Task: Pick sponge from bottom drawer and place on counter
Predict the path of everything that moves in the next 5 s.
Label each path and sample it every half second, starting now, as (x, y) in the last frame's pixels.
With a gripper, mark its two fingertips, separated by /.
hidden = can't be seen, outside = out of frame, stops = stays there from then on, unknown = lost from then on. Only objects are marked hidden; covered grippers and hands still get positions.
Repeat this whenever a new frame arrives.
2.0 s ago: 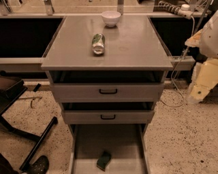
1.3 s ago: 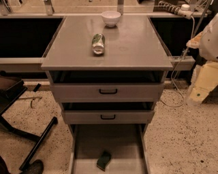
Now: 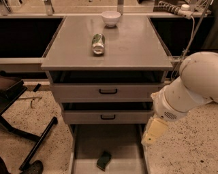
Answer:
robot gripper: (145, 144)/(152, 95) (131, 147)/(137, 104) (124, 149)/(129, 110) (120, 151)/(124, 113) (117, 156)/(122, 120) (115, 164)/(121, 131) (114, 167)/(120, 135) (108, 170)/(115, 140) (102, 173)/(110, 145) (101, 173)/(108, 145) (100, 173)/(106, 144)

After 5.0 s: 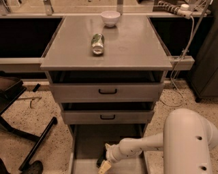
robot gripper: (100, 173)/(106, 144) (99, 173)/(104, 144) (98, 172)/(104, 144) (99, 173)/(104, 145) (100, 173)/(106, 147) (99, 173)/(105, 147) stops

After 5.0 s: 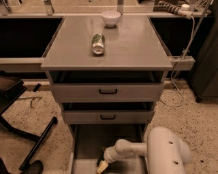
yellow and green sponge: (104, 161) (104, 161) (104, 161) (104, 162) (104, 163) (108, 163) (116, 165) stops
robot gripper: (99, 172)/(103, 148) (98, 172)/(103, 148) (97, 171)/(103, 149) (97, 169)/(101, 152) (97, 168)/(100, 154) (100, 156)/(101, 151) (103, 148)/(103, 146) (103, 148)/(103, 146) (103, 148)/(103, 146) (102, 150)/(104, 143) (103, 156)/(107, 138)

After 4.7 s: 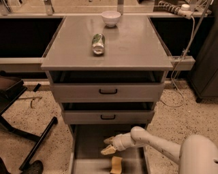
robot gripper: (102, 153)/(105, 141) (103, 158)/(108, 136) (107, 160)/(110, 135) (111, 162)/(112, 137) (115, 166)/(115, 139) (117, 169)/(118, 141) (117, 171)/(119, 143) (117, 173)/(118, 145) (115, 173)/(118, 147) (115, 173)/(117, 150) (115, 173)/(116, 151)

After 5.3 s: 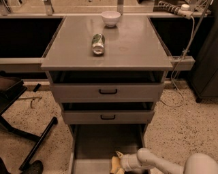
yellow and green sponge: (116, 165) (116, 165) (116, 165) (116, 165) (116, 165) (116, 165) (116, 165) (115, 168) (115, 169) (114, 168) (115, 159)
robot gripper: (115, 173)/(116, 152) (111, 173)/(114, 147) (110, 172)/(114, 145) (111, 171)/(115, 145) (112, 173)/(115, 149) (112, 173)/(115, 151) (111, 173)/(113, 153) (110, 170)/(111, 158) (109, 169)/(110, 160) (109, 164)/(110, 158) (109, 153)/(110, 148)

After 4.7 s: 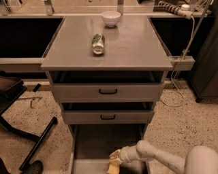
yellow and green sponge: (114, 166) (115, 155) (115, 144) (116, 142) (115, 137) (107, 130) (100, 122) (96, 117) (102, 105) (114, 84) (132, 55)
robot gripper: (110, 161)/(110, 156) (109, 149)/(110, 144) (108, 137)/(109, 133) (109, 136)/(110, 131) (108, 131)/(109, 127) (98, 123)/(99, 117) (90, 115)/(90, 109) (84, 110)/(85, 103) (90, 98)/(91, 92) (102, 76)/(103, 70) (122, 48)/(122, 41)

